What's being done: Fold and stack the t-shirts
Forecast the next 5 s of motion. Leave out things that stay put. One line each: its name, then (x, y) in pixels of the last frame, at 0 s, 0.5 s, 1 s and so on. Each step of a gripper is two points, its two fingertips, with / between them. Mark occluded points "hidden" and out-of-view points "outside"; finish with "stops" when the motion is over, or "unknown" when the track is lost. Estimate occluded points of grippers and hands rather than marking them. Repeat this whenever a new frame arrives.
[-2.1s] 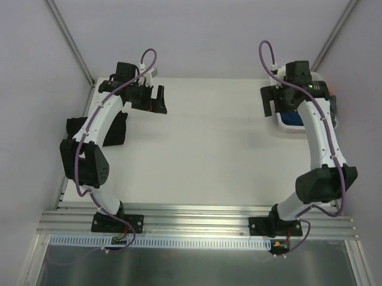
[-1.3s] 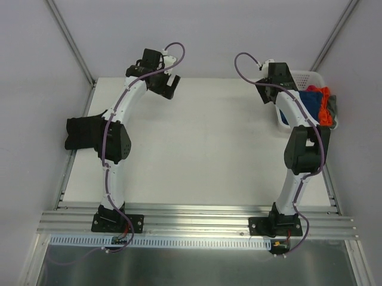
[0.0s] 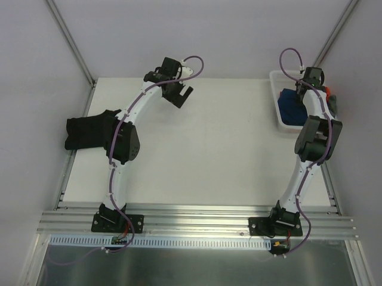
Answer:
navy blue t-shirt: (298, 108) (293, 104) (219, 98) (191, 158) (189, 164) (189, 164) (189, 164) (189, 164) (189, 164) (195, 158) (210, 150)
robot's left gripper: (165, 94)/(181, 105) (162, 96)/(179, 105) (146, 78)/(166, 83) (141, 85)/(161, 90) (148, 104)/(166, 107) (133, 120)/(151, 129) (104, 135)/(126, 139) (70, 135)/(98, 130) (66, 128)/(96, 123) (73, 131)/(102, 127) (97, 128)/(120, 125)
robot's right gripper: (302, 104)/(303, 104) (275, 80)/(276, 80) (215, 81)/(216, 81) (220, 125)/(233, 114) (214, 135)/(222, 127) (214, 135)/(220, 128) (188, 157)/(190, 145) (169, 180)/(169, 169) (165, 204)/(165, 197) (185, 174)/(185, 174) (246, 128)/(246, 128)

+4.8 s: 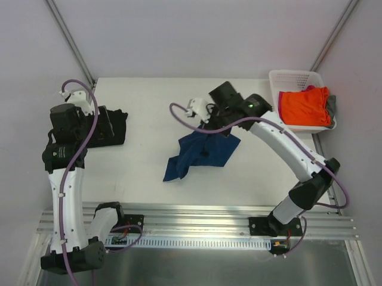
navy blue t-shirt: (202, 151) (216, 150) (222, 150) (221, 150) (218, 144) (220, 133) (229, 117) stops
robot's left gripper: (85, 129)/(110, 125) (101, 123)/(123, 120) (107, 114)/(129, 114) (106, 106)/(127, 107) (106, 106)/(128, 107) (105, 103)/(127, 104) (105, 102)/(126, 103) (105, 103)/(127, 103) (104, 105)/(126, 106) (105, 106)/(127, 106) (107, 106)/(128, 106)
robot's right gripper: (216, 131)/(216, 131) (261, 134)/(264, 131) (225, 154)/(226, 143) (209, 171)/(208, 161) (207, 158)/(207, 158) (238, 92)/(238, 92) (239, 114)/(242, 108) (200, 123)/(202, 116) (206, 113)/(208, 106) (212, 118)/(214, 112) (216, 111)/(216, 111)

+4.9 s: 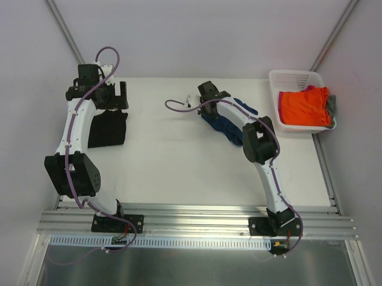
navy blue t-shirt: (230, 119) (228, 111) (231, 125) (234, 139) (234, 142) (233, 142) (227, 143) (222, 144) stops
robot's left gripper: (106, 106)/(128, 106) (123, 103)/(143, 104) (138, 94)/(157, 95) (163, 100)/(179, 104) (190, 98)/(202, 102) (205, 105)/(214, 107) (204, 119)/(212, 118) (181, 120)/(191, 117) (179, 111)/(190, 110) (175, 109)/(185, 107) (175, 109)/(186, 112)
robot's right gripper: (215, 114)/(215, 114) (229, 78)/(229, 78) (237, 92)/(237, 92) (272, 111)/(272, 111) (266, 128)/(266, 128) (258, 132)/(258, 132) (254, 131)/(254, 131) (251, 128)/(251, 128) (250, 125)/(250, 125) stops

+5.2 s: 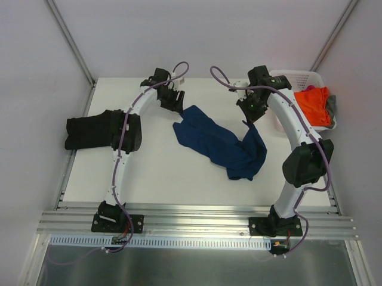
robot's left gripper: (174, 110)/(183, 113) (179, 108)/(188, 112) (183, 111)/(190, 114) (181, 111)/(186, 113) (175, 109)/(185, 113) (173, 109)/(181, 112) (172, 103)/(180, 107) (169, 103)/(177, 106) (171, 105)/(179, 107) (172, 108)/(180, 110) (174, 109)/(179, 111)

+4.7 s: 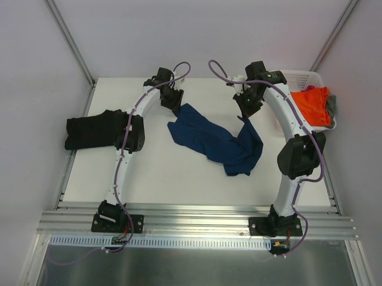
navy blue t-shirt: (218, 141) (218, 141) (214, 137) (219, 124) (202, 151) (181, 173) (174, 177) stops
robot's left gripper: (173, 109)/(180, 111) (176, 110)/(177, 110) (171, 101)/(171, 101) (145, 77)/(146, 77) (115, 101)/(117, 101) (124, 117)/(125, 117) (126, 120)/(127, 120) (129, 123)/(130, 123) stops
robot's right gripper: (244, 119)/(244, 119) (243, 119)/(243, 119) (253, 107)/(253, 107) (291, 82)/(291, 82) (317, 126)/(317, 126) (261, 164)/(280, 155) (228, 153)/(240, 145) (198, 124)/(205, 124) (189, 131)/(197, 132) (177, 134)/(183, 136) (180, 135)/(186, 138)

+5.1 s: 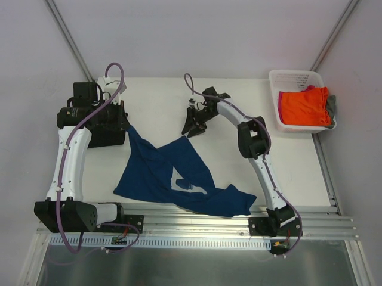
navy blue t-shirt: (174, 177) (174, 177) (174, 177) (174, 177) (174, 177) (193, 151) (193, 127) (212, 140) stops
robot's left gripper: (129, 124)/(129, 125) (129, 124)/(130, 124) (130, 124)/(131, 124) (131, 124)/(132, 124) (131, 124)/(132, 124) (133, 110)/(134, 111) (133, 97)/(134, 97) (132, 114)/(146, 112) (142, 131)/(150, 137) (127, 126)/(133, 135) (145, 123)/(150, 131)
robot's right gripper: (183, 134)/(188, 137) (185, 134)/(190, 137) (184, 136)/(189, 138) (183, 137)/(186, 138) (187, 137)/(187, 137) (216, 96)/(216, 96) (246, 86)/(246, 86) (268, 107)/(268, 107) (252, 109)/(252, 109) (246, 101)/(246, 101) (246, 102)/(246, 102)

